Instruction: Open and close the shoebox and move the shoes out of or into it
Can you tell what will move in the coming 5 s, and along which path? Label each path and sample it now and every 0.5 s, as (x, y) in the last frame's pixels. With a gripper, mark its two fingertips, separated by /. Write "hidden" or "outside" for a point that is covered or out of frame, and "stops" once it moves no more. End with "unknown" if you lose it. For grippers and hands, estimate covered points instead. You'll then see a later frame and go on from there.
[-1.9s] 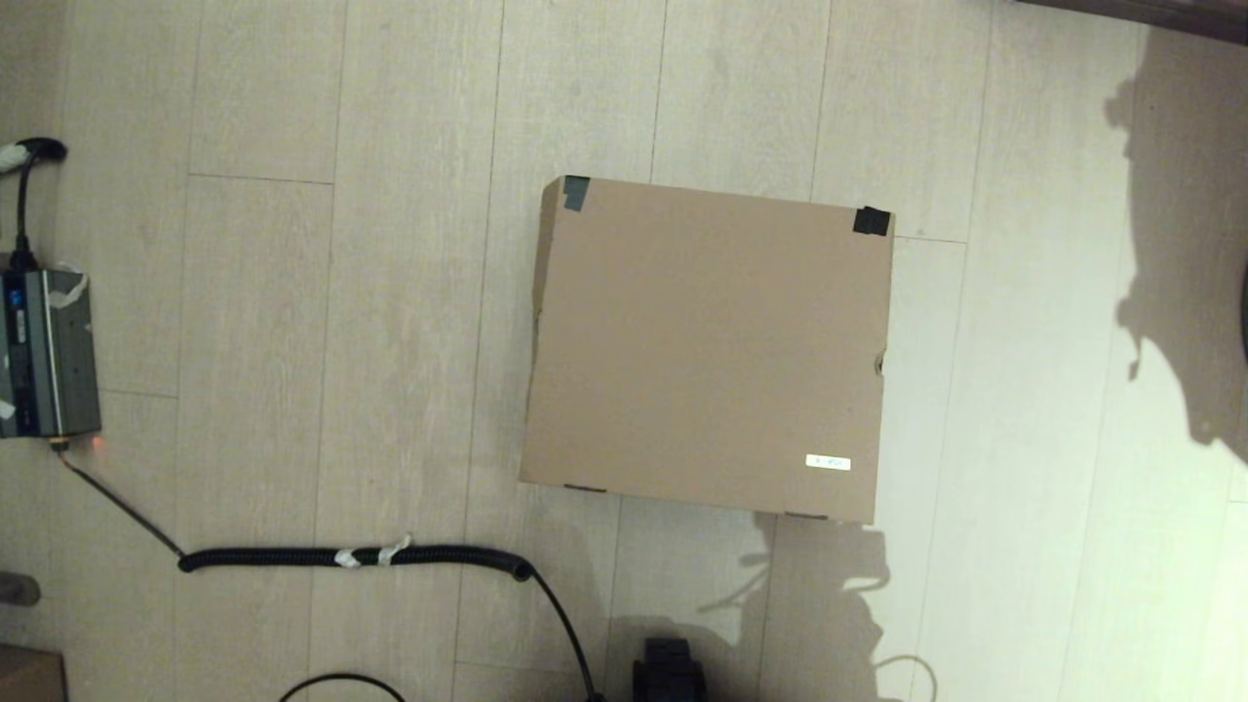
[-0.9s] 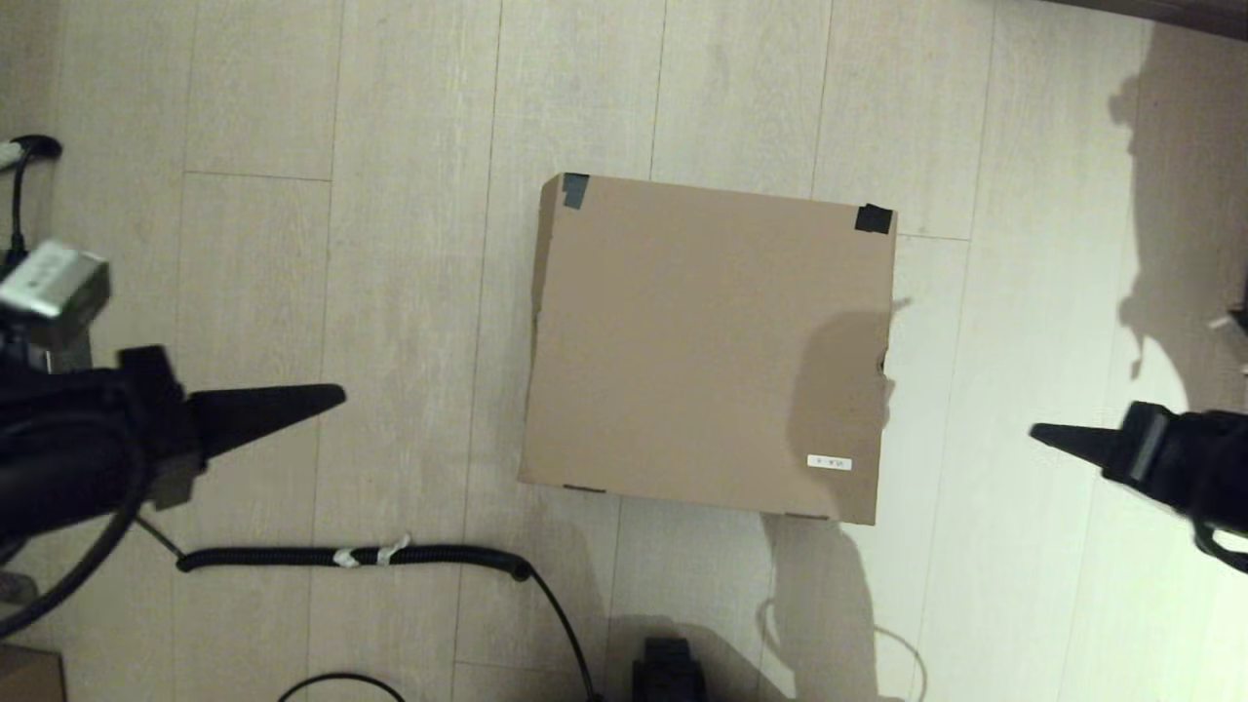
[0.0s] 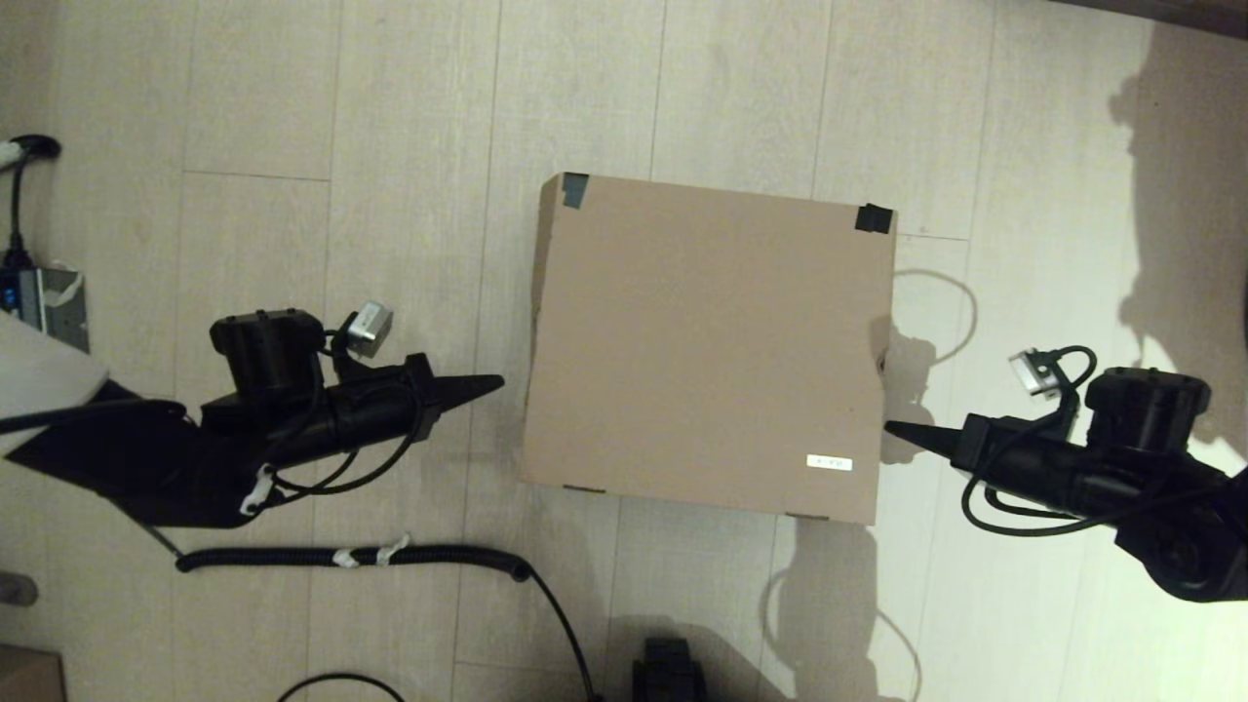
brown cardboard shoebox: (708, 345) (708, 345) (716, 350) (723, 352) (720, 305) (717, 257) (701, 230) (685, 218) stops
robot's left gripper: (485, 392)/(486, 391) (505, 404)/(506, 403) (508, 411)/(509, 410) (502, 399)/(503, 398) (495, 337)/(495, 336) (507, 290)/(507, 287) (491, 173)/(491, 169) (451, 115)/(452, 113) (444, 238)/(446, 236) (487, 316)/(489, 316) (523, 296)/(525, 296)
robot's right gripper: (889, 429)/(890, 430) (864, 437)/(865, 438) (861, 420)/(862, 421) (894, 385)/(894, 386) (913, 290)/(913, 292) (926, 218)/(925, 220) (959, 183)/(958, 186) (981, 157)/(980, 160) (952, 199)/(953, 202) (896, 290)/(898, 291) (845, 354)/(847, 355)

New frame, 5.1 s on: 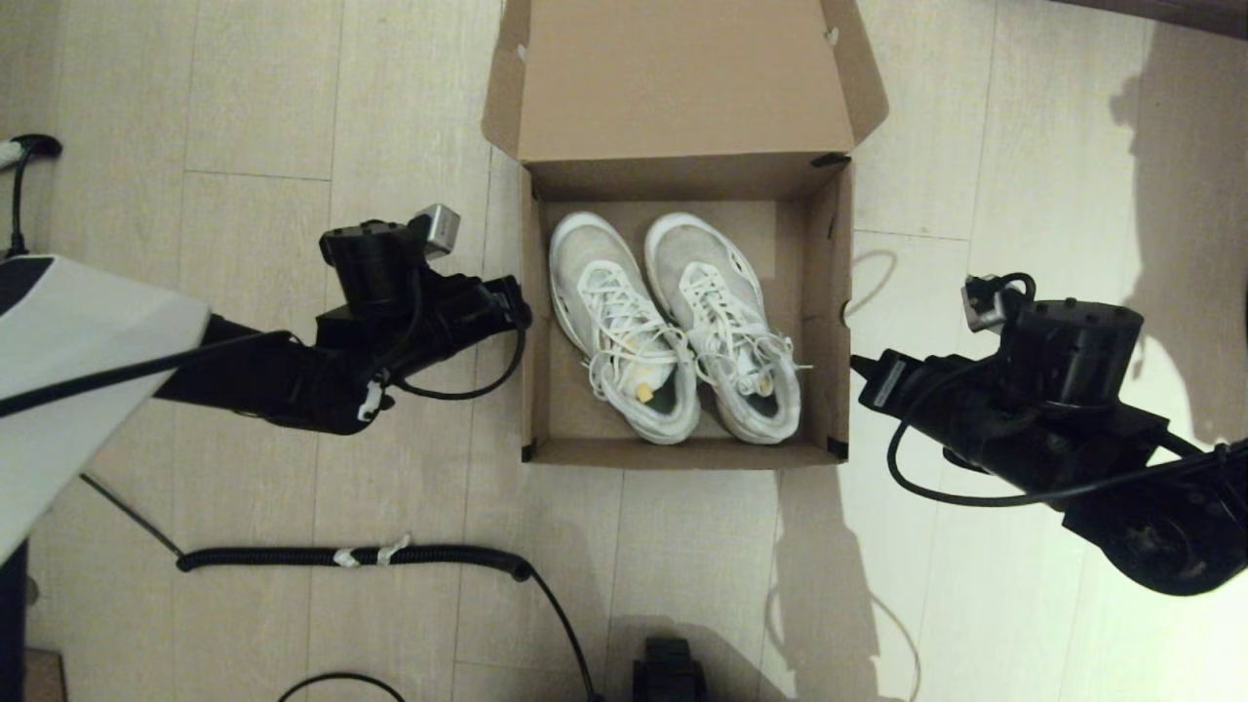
brown cardboard shoebox: (686, 224) (723, 229) (748, 232) (753, 232) (753, 232) (753, 232) (753, 232) (753, 231) (752, 228) stops
white sneaker with yellow tag: (622, 328) (655, 336) (678, 342) (683, 343) (683, 343) (682, 344) (685, 340) (725, 309) (833, 235) (940, 161) (1007, 119)
white sneaker: (723, 328) (756, 334) (779, 338) (784, 339) (784, 339) (782, 340) (783, 334) (837, 302) (967, 240) (1097, 179) (1164, 150)
robot's left gripper: (528, 295)/(530, 294) (555, 311)/(558, 310) (567, 336)/(569, 336) (503, 327)/(505, 326) (483, 335)/(486, 335) (462, 334)/(465, 334) (453, 337)/(455, 337) (440, 341)/(443, 340) (423, 349)/(425, 349) (413, 350)/(416, 349) (407, 343)/(409, 342)
robot's right gripper: (850, 361)/(852, 362) (936, 324)/(938, 325) (873, 369)/(875, 370) (789, 380)/(835, 374) (737, 407)/(805, 392) (718, 414)/(778, 399) (754, 396)/(767, 393) (788, 365)/(802, 363) (854, 322)/(870, 321) (1017, 216)/(1036, 219) (1157, 174)/(1178, 179)

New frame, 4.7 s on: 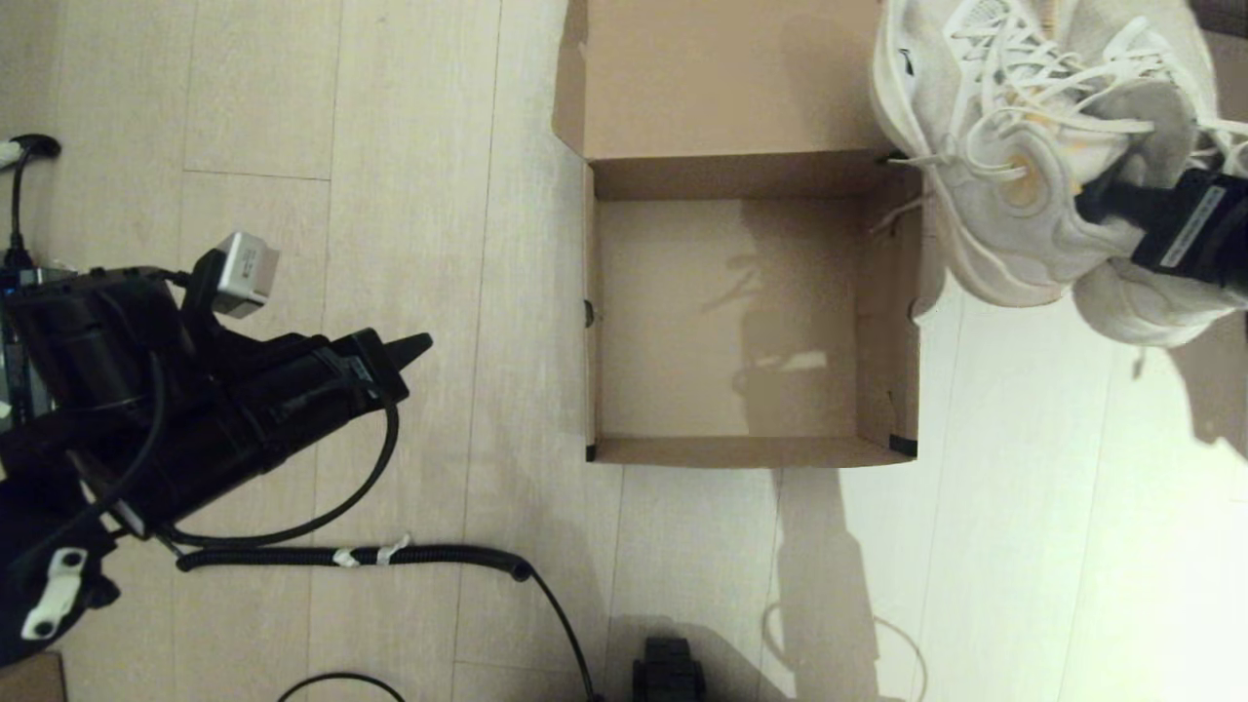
white sneaker with yellow tag: (991, 127) (1022, 113) (1053, 99) (1110, 102) (1143, 142) (1077, 190) (1068, 207) (1063, 223) (1059, 236) stops
white sneaker: (1158, 150) (1169, 149) (1180, 148) (1229, 159) (1236, 253) (1198, 230) (1169, 252) (1141, 278) (1117, 301) stops
robot's left gripper: (411, 347)/(414, 347) (403, 342)/(405, 342) (404, 347)/(406, 346) (406, 351)/(408, 350) (407, 356)/(409, 355) (412, 355)/(414, 354) (411, 355)/(413, 354) (393, 361)/(395, 360) (384, 360)/(386, 360) (396, 374)/(398, 373) (396, 377)/(399, 377)
robot's right gripper: (1111, 187)/(1131, 191) (1141, 185)/(1162, 189) (1151, 171)/(1171, 176) (1218, 143)/(1239, 148) outside (1186, 244)/(1205, 249) (1142, 288)/(1159, 293) (1114, 292)/(1181, 310) (1093, 280)/(1096, 281) (976, 280)/(979, 280) (935, 332)/(938, 332)

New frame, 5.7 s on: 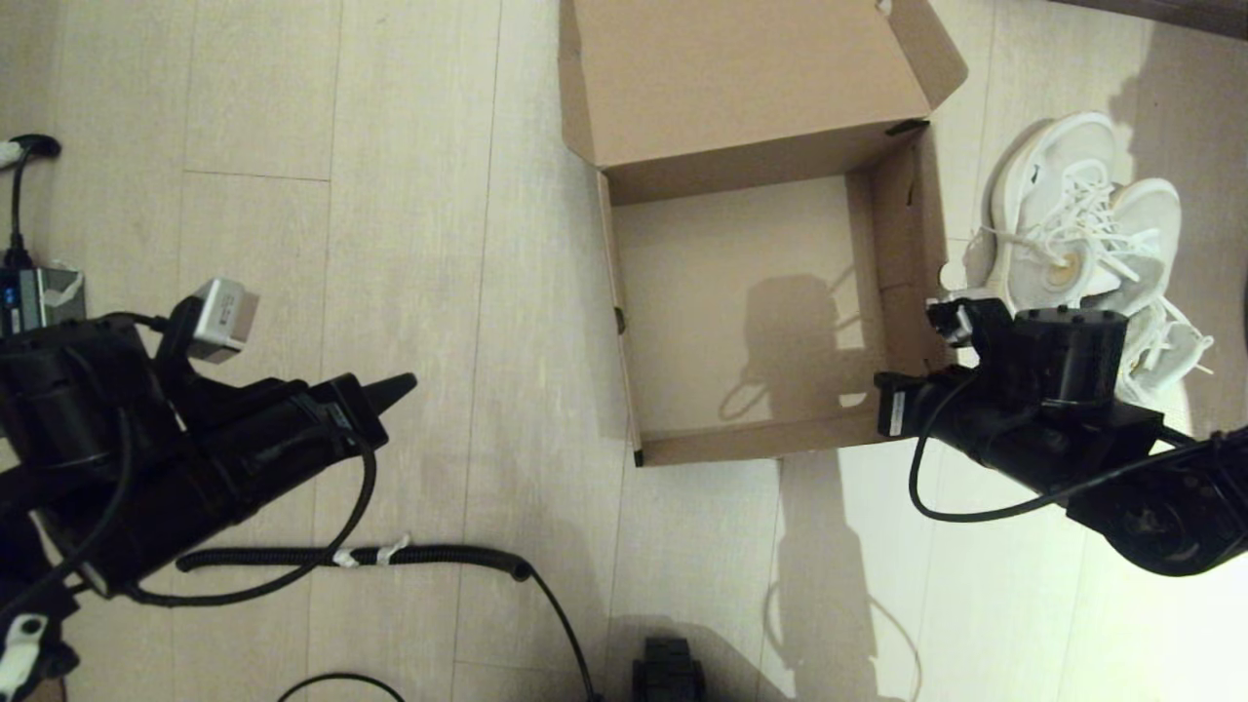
brown cardboard shoebox: (768, 218) (771, 231) (771, 244) stops
robot's left gripper: (394, 387)/(397, 386) (392, 387)/(395, 386) (390, 392)/(392, 392) (399, 338)/(401, 338) (437, 247)/(439, 246) (404, 213)/(407, 212) (362, 189)/(365, 189) (392, 139)/(395, 138) (440, 96)/(441, 94) (486, 134)/(487, 132) (520, 159)/(521, 158)
robot's right gripper: (879, 377)/(882, 377) (852, 451)/(855, 450) (832, 501)/(835, 500) (856, 403)/(859, 403) (1015, 231)/(1019, 231) (1112, 215)/(1116, 216) (1095, 207)/(1099, 208) (1063, 142)/(1066, 142) (1027, 144)/(1030, 145) (997, 152)/(998, 154) (982, 145)/(982, 148)

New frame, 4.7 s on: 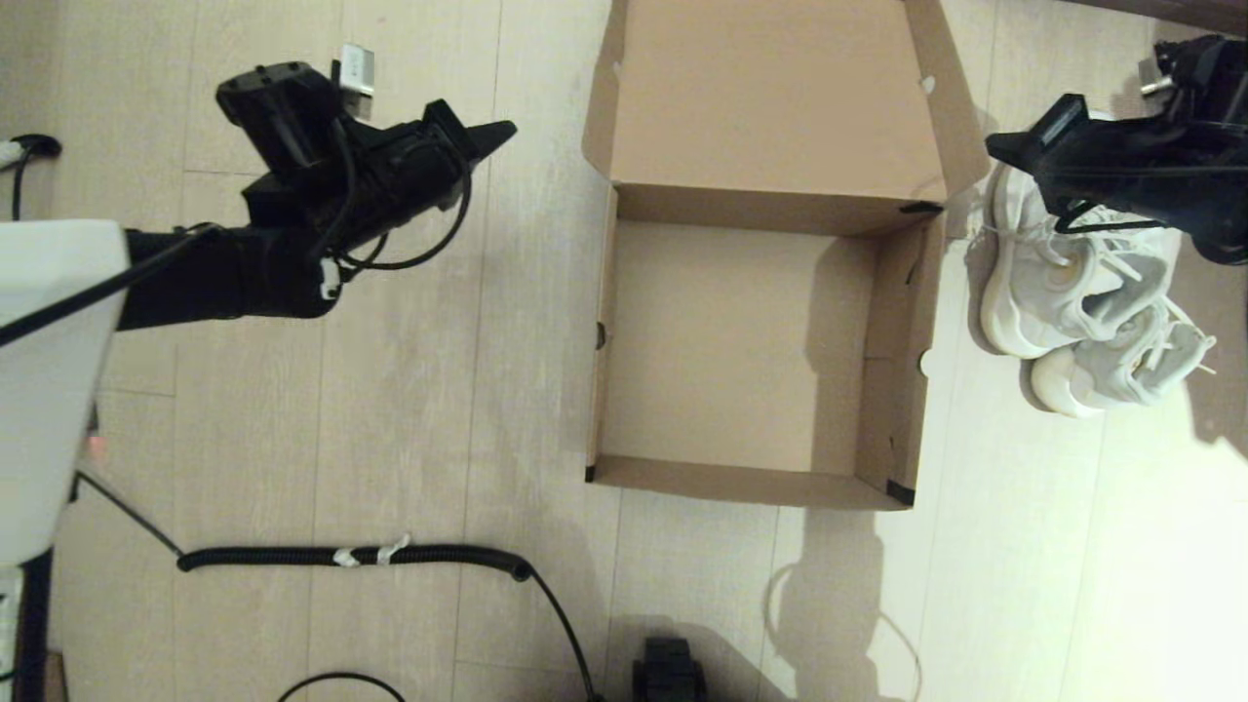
robot's left gripper: (503, 140)/(504, 139) (522, 163)/(523, 162) (529, 166)/(530, 164) (559, 189)/(560, 189) (588, 212)/(589, 211) (593, 214)/(594, 213) (593, 217)/(594, 216) (594, 221)/(595, 220) (594, 225)/(595, 224) (600, 236)/(601, 236) (578, 188)/(579, 188)
robot's right gripper: (992, 143)/(993, 145) (973, 153)/(974, 156) (949, 183)/(949, 185) (950, 159)/(949, 161) (937, 179)/(936, 181) (927, 178)/(926, 180) (920, 162)/(919, 164) (936, 129)/(934, 132) (915, 168)/(913, 171) (905, 208)/(904, 210) (910, 223)/(909, 226)

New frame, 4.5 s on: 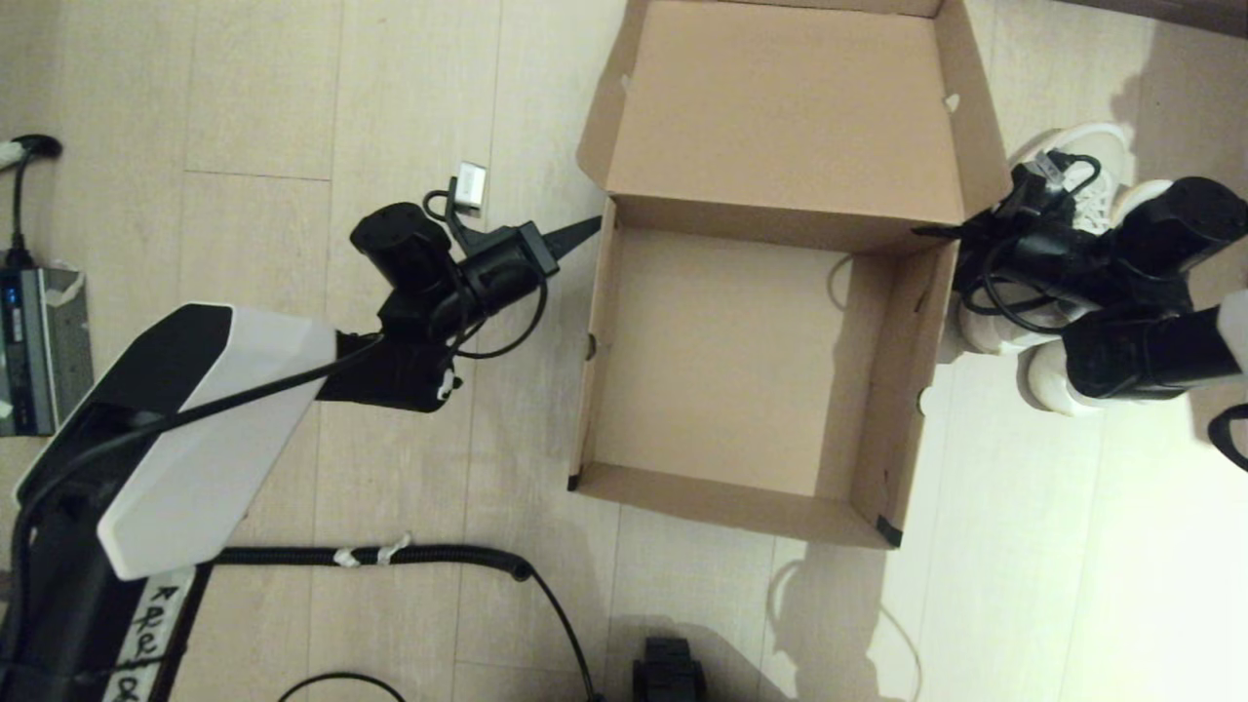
brown cardboard shoebox: (776, 261) (774, 269) (772, 276) (757, 282) (752, 276) (751, 259) (758, 255) (761, 255) (762, 249) (764, 247) (751, 263)
robot's left gripper: (600, 233)/(600, 233) (582, 195)/(583, 194) (574, 211)/(575, 210) (582, 220)/(583, 220) (575, 213)/(575, 213) (577, 242)/(577, 242) (583, 270)/(584, 270) (585, 275)/(586, 274) (585, 274)/(585, 273) (588, 278)/(589, 278) (615, 324)/(616, 324)
robot's right gripper: (905, 204)/(904, 207) (910, 223)/(909, 226) (905, 225)/(903, 228) (877, 239)/(875, 242) (882, 241)/(881, 244) (920, 232)/(919, 234) (901, 213)/(899, 215) (902, 186)/(901, 188) (914, 161)/(913, 164) (912, 164)/(910, 166) (895, 221)/(894, 223)

